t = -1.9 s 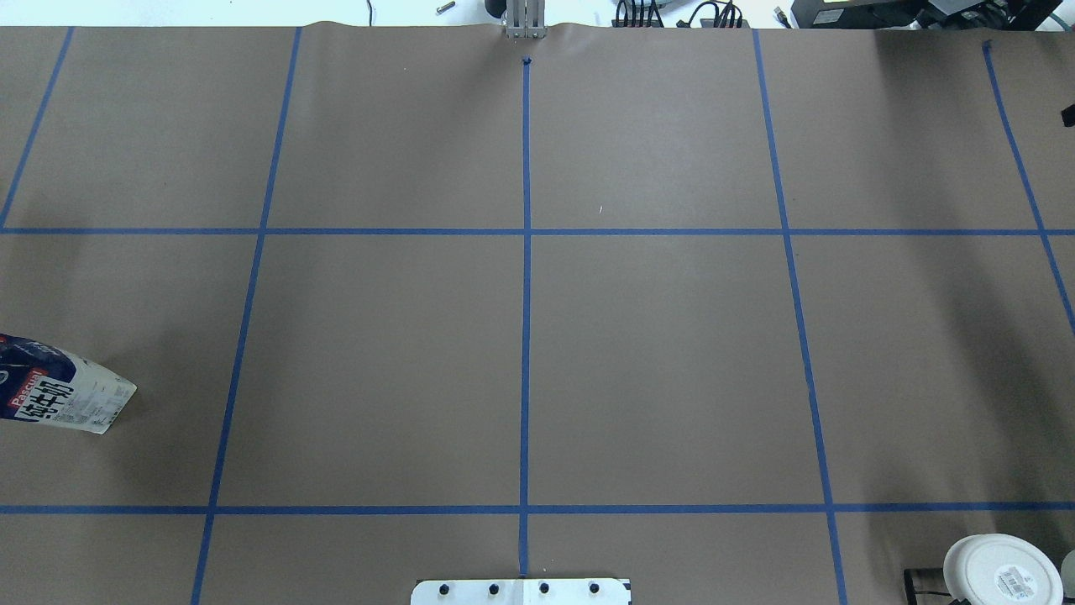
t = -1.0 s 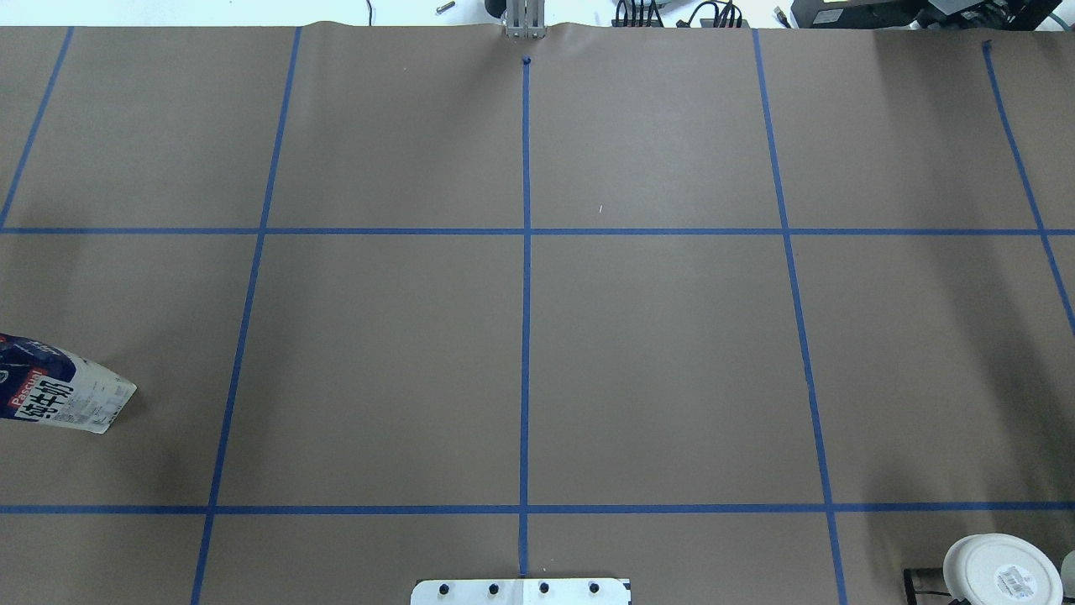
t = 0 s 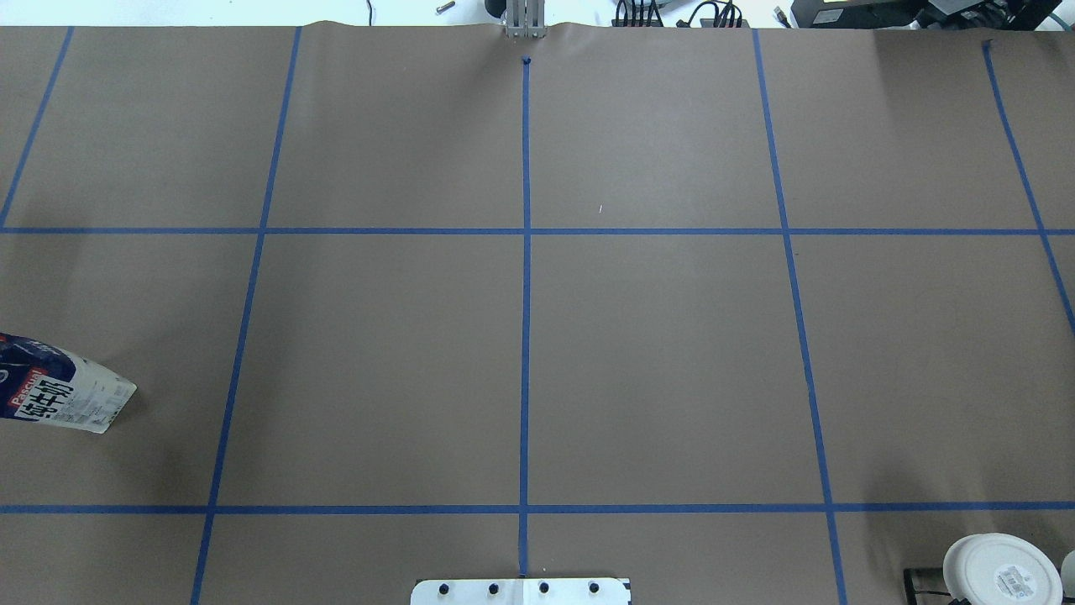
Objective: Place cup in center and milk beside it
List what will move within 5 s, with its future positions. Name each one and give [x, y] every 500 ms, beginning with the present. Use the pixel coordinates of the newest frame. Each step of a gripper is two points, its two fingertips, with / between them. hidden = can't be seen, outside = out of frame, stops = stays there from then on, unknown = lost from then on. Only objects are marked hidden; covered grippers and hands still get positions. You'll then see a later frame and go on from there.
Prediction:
white mug: hidden hidden hidden hidden hidden hidden [1021, 195] [837, 185] [635, 174] [529, 168] [537, 170]
robot's right gripper: outside outside outside outside outside outside outside [733, 180]/[736, 180] [562, 174]/[565, 175] [538, 176]/[545, 179] [581, 85]/[627, 107]

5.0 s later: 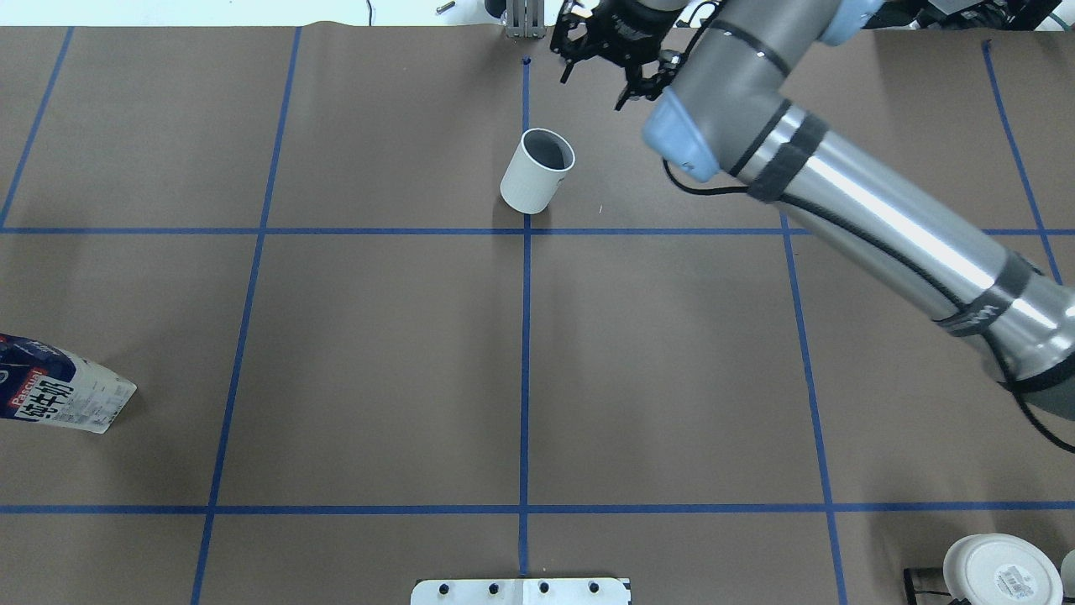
white mug: [537, 170] [525, 182] stops
blue and white milk carton: [59, 385] [59, 385] [59, 385] [59, 385] [59, 384] [60, 384] [107, 350] [255, 227] [417, 144] [456, 144] [460, 145]
robot's left gripper: outside outside outside outside outside/[12, 387] outside/[37, 376] [34, 343]/[75, 351] [217, 204]/[262, 204] [386, 130]/[424, 126] [429, 143]/[472, 138] [381, 97]/[451, 82]
robot's right gripper: [573, 88]/[618, 110] [770, 76]/[833, 102] [881, 116]/[943, 141] [917, 170]/[980, 189] [919, 184]/[983, 197] [909, 189]/[973, 201] stops

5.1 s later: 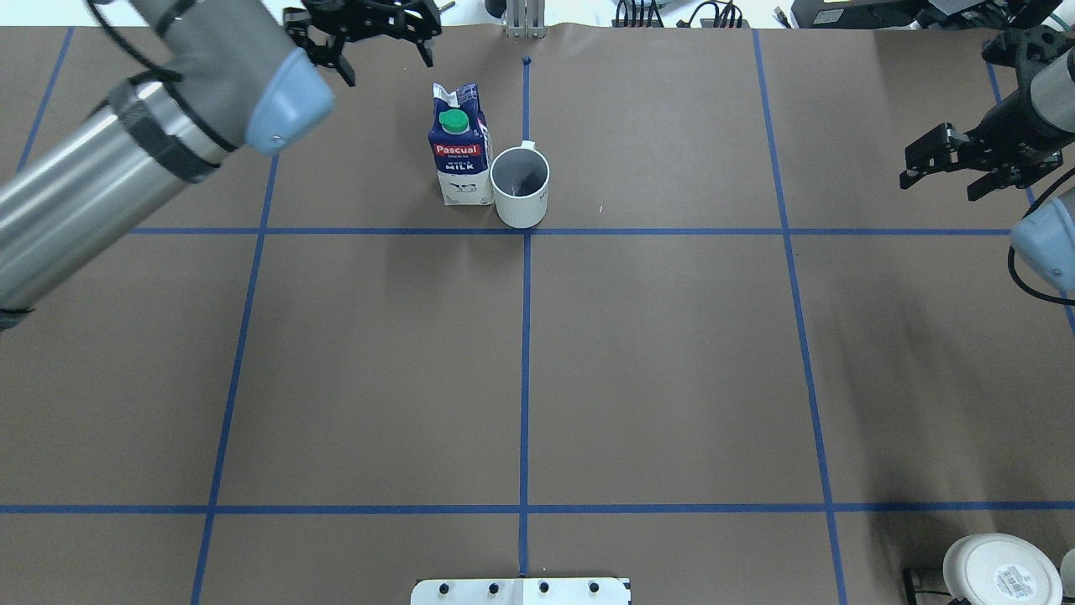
robot's left gripper: [345, 91]/[415, 73] [119, 142]/[191, 132] outside outside outside outside outside outside outside stops
robot's right gripper: [904, 184]/[968, 194] [913, 173]/[977, 183] [993, 154]/[1059, 169] outside outside outside outside outside outside outside outside

